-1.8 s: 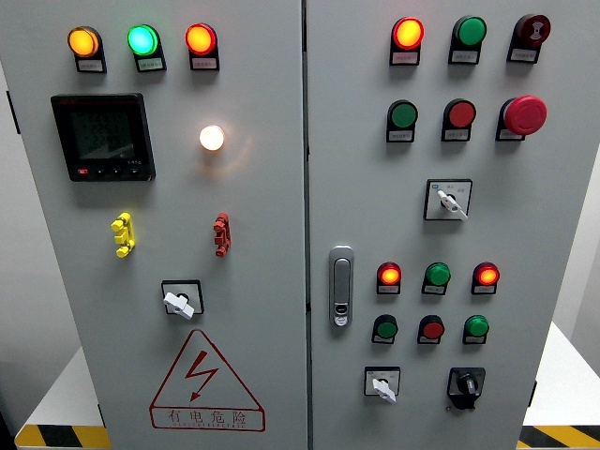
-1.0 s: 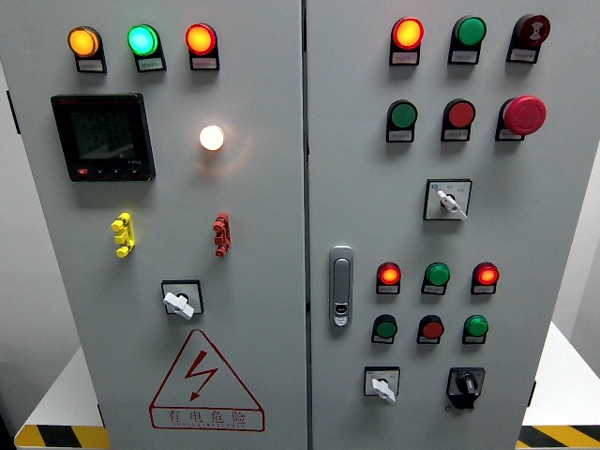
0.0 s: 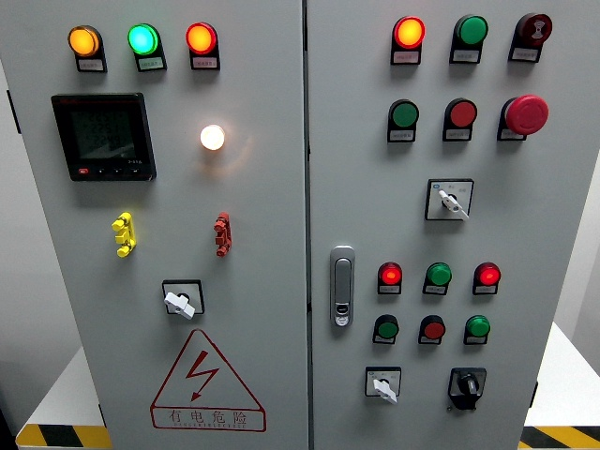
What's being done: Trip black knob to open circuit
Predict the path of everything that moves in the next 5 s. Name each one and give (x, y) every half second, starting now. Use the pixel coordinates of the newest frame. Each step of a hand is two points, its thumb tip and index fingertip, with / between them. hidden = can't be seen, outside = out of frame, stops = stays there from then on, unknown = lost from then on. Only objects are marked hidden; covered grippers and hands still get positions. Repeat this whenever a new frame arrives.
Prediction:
right robot hand: outside outside outside outside (468, 448)/(477, 443) (474, 448)/(484, 431) (477, 447)/(488, 419) (471, 435)/(481, 406) (465, 433)/(476, 403) (462, 432)/(474, 402) (459, 433)/(472, 403)

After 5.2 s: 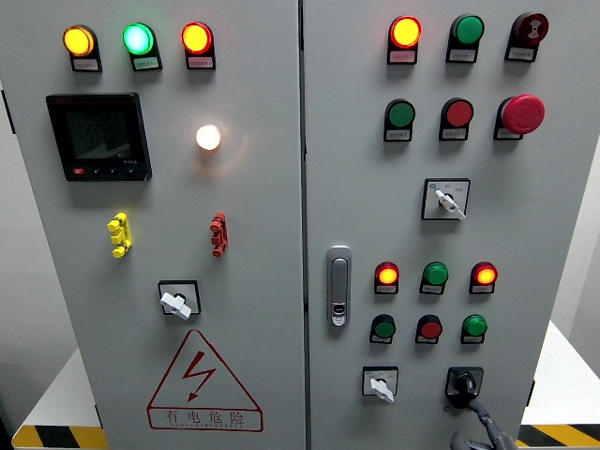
right robot hand: (457, 433)/(471, 403) (456, 433)/(468, 404) (454, 432)/(467, 402) (451, 432)/(465, 402) (451, 432)/(464, 402) (449, 432)/(463, 402) (447, 432)/(461, 402) (447, 432)/(461, 401) (451, 432)/(463, 403) (459, 434)/(469, 405) (469, 442)/(476, 413)

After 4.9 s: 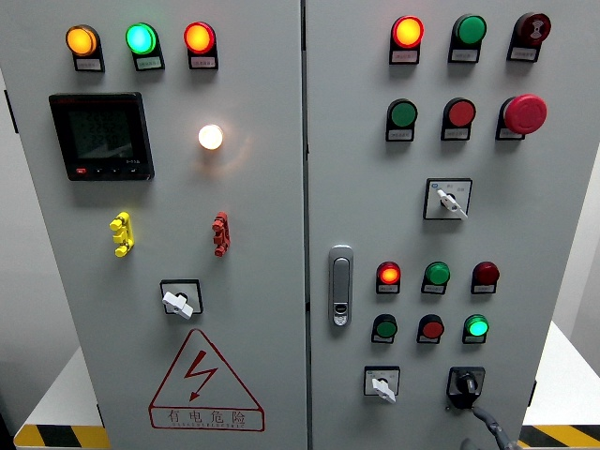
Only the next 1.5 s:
right robot hand: (467, 441)/(474, 410) (476, 446)/(484, 426) (481, 448)/(490, 436) outside

